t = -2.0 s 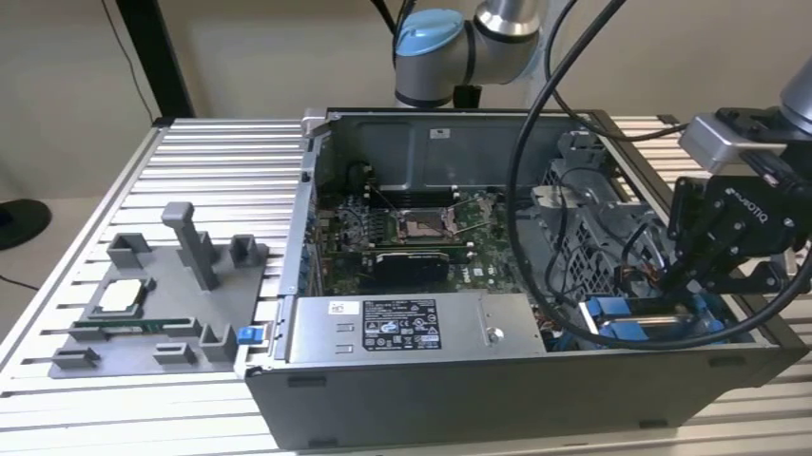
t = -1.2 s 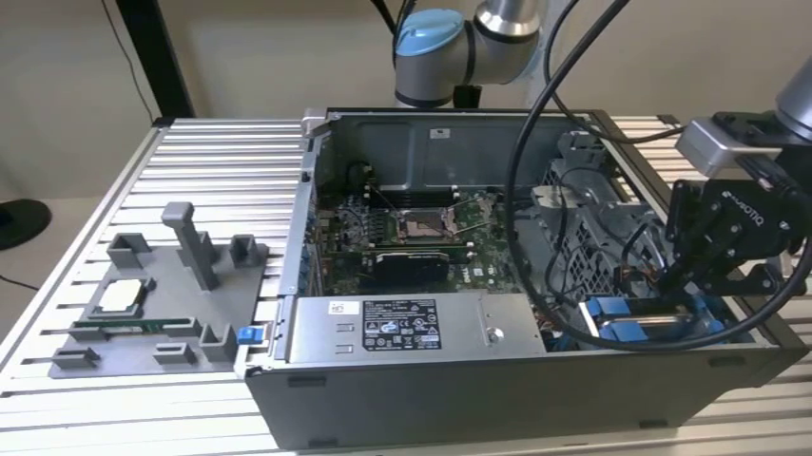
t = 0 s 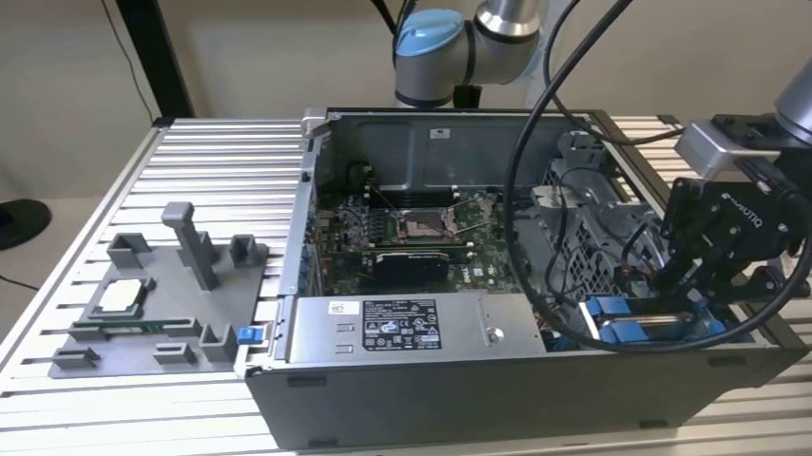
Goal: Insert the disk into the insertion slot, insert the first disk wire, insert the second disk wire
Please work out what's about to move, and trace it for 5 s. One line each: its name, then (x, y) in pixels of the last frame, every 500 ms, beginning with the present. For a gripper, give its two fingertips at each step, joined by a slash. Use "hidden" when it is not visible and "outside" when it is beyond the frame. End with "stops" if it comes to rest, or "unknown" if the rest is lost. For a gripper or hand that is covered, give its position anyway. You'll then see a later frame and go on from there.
gripper: (652, 252)/(703, 324) (657, 246)/(709, 318) (660, 240)/(714, 313) (665, 233)/(721, 306) (671, 225)/(728, 298) (672, 224)/(730, 297) (675, 221)/(733, 292) (669, 215)/(723, 282) (662, 213)/(713, 278) (659, 210)/(708, 272) (659, 210)/(708, 273)

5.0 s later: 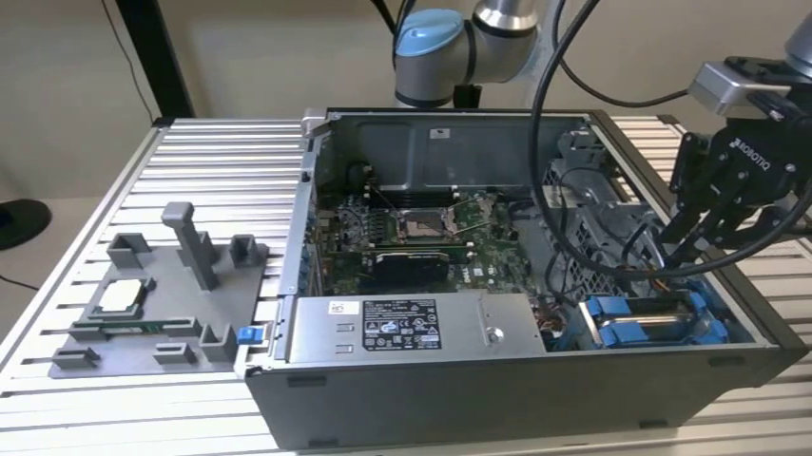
gripper: (659, 210)/(708, 273) (661, 214)/(711, 277) (661, 216)/(711, 280) (659, 219)/(708, 283) (659, 219)/(708, 283) (673, 258)/(673, 258) (673, 258)/(673, 258) (673, 257)/(673, 257) (678, 251)/(678, 251) (679, 251)/(679, 251) (663, 216)/(714, 280)

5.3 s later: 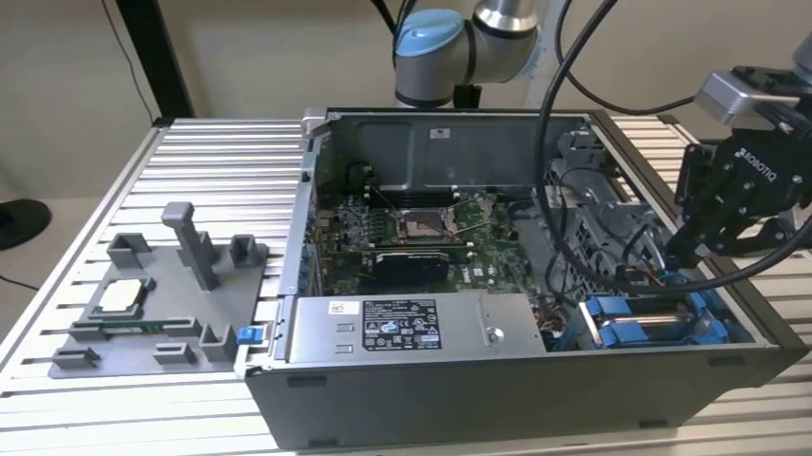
dark SATA data cable: (641, 236) (641, 236) (640, 235) (639, 234) (639, 229) (636, 226) (629, 227) (625, 228) stops
gripper: (661, 218)/(712, 283) (660, 221)/(710, 285) (674, 260)/(674, 260) (675, 260)/(675, 260) (679, 251)/(679, 251) (673, 251)/(673, 251) (663, 253)/(663, 253) (656, 255)/(656, 255) stops

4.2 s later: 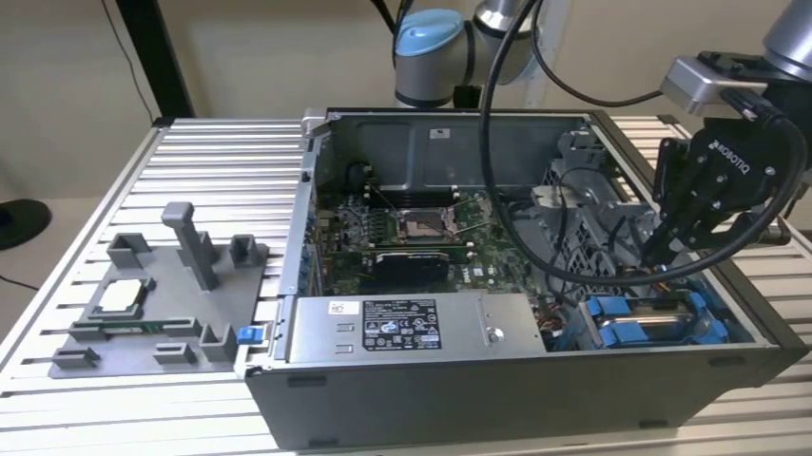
dark SATA data cable: (623, 229) (623, 230) (623, 230) (624, 235) (625, 241) (625, 244) (625, 247) (625, 250) stops
gripper: (654, 255)/(654, 255) (654, 255)/(654, 255) (653, 256)/(653, 256) (656, 264)/(656, 264) (661, 273)/(661, 273) (661, 276)/(661, 276) (660, 279)/(660, 279) (658, 281)/(658, 281) stops

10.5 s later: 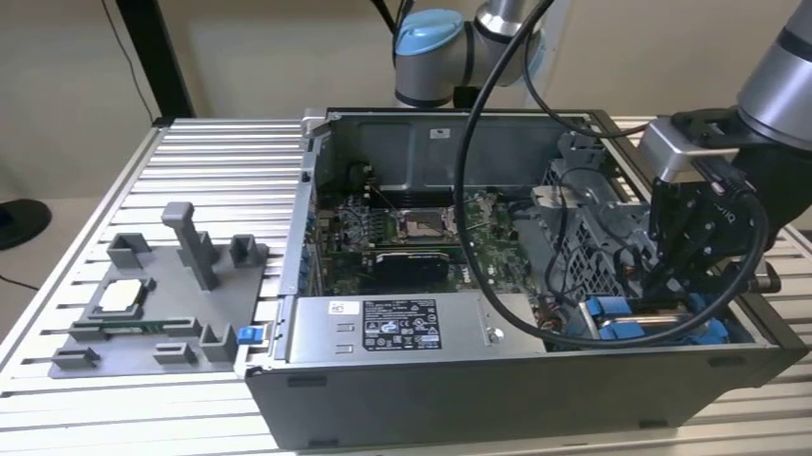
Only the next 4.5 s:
gripper: (654, 292)/(654, 292) (653, 294)/(653, 294) (652, 294)/(652, 294) (652, 294)/(652, 294) (638, 249)/(687, 321) (648, 234)/(700, 308) (658, 219)/(715, 292) (667, 206)/(726, 280) (672, 198)/(734, 272) (672, 198)/(734, 272)

